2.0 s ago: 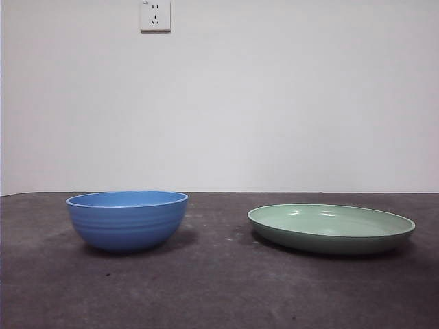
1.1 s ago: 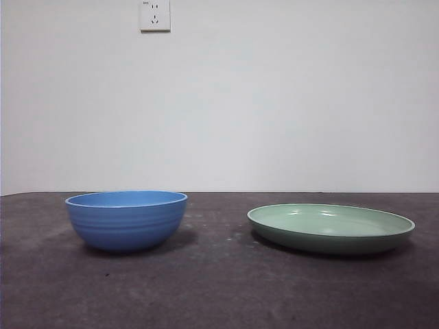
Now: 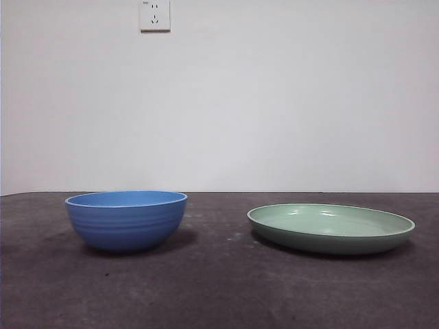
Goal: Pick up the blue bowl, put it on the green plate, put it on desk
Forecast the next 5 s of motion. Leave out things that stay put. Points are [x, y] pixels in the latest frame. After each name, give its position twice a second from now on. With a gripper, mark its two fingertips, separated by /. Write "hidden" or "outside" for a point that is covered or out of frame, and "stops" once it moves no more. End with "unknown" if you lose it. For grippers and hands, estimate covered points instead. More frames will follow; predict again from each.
blue bowl: [127, 221] [127, 221] [127, 221] [127, 221] [127, 221] [127, 221] [127, 221] [124, 221] [148, 206] [239, 163] [314, 175]
left gripper: outside [3, 57]/[0, 86] [19, 37]/[0, 67] [21, 44]/[0, 74] [67, 75]/[22, 104] [95, 153]/[50, 164] [98, 206]/[61, 209] [87, 207]/[71, 209] [108, 194]/[103, 196] [197, 153]/[191, 155] [269, 166]/[264, 168]

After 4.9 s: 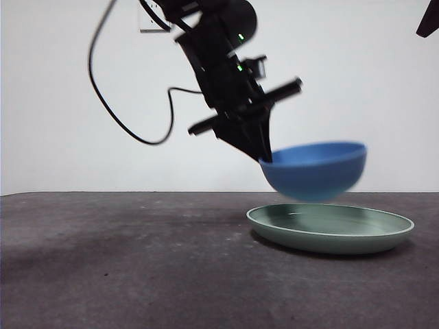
blue bowl: [313, 171] [317, 207] [318, 212] [319, 212] [319, 212] [319, 212] [319, 212] [319, 212] [320, 212] [309, 184] [237, 157]
green plate: [331, 229] [331, 229] [331, 229] [333, 230] [333, 230] [333, 230] [333, 230] [333, 230] [333, 230] [322, 201] [248, 177]
left gripper: [269, 162]/[264, 164] [271, 194]/[265, 194] [281, 188]/[251, 193] [225, 33]/[199, 48] [153, 10]/[131, 32] [115, 5]/[93, 38] [109, 9]/[86, 45] stops
right gripper: [420, 36]/[438, 61] [420, 36]/[438, 61] [420, 36]/[438, 61] [420, 36]/[438, 61] [420, 36]/[438, 61] [430, 51]/[438, 75] [416, 113]/[438, 136] [388, 200]/[426, 216] [394, 230]/[409, 229] [381, 197]/[392, 196] [311, 173]/[320, 173]

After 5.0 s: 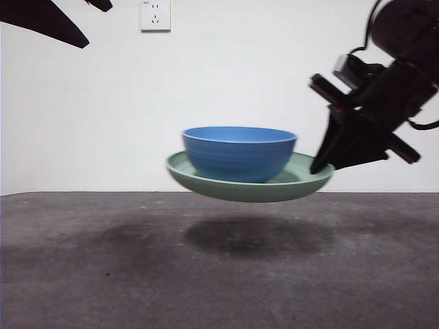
blue bowl: [239, 156] [198, 184] [199, 210] [197, 213] stops
green plate: [250, 176] [209, 205] [210, 230] stops
left gripper: [109, 9]/[86, 45] [109, 9]/[86, 45] [109, 9]/[86, 45] [109, 9]/[86, 45] [109, 9]/[86, 45] [109, 9]/[86, 45] [107, 11]/[87, 44] [101, 22]/[93, 33] [99, 24]/[95, 31] outside outside
right gripper: [313, 172]/[322, 172] [277, 199]/[285, 199] [278, 224]/[286, 225] [278, 213]/[291, 218] [294, 157]/[319, 174] [354, 52]/[376, 82] [369, 30]/[389, 62] [376, 41]/[384, 52] stops

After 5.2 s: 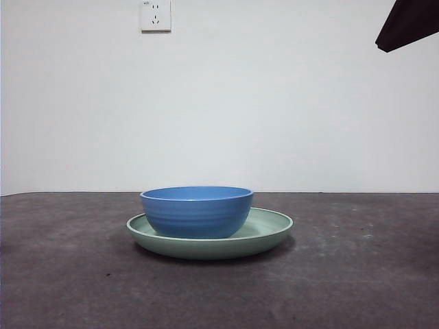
right gripper: [377, 44]/[383, 50] [377, 44]/[383, 50] [377, 44]/[383, 50] [377, 44]/[383, 50] [377, 44]/[383, 50] [380, 36]/[385, 42] [392, 0]/[397, 5] outside outside outside outside

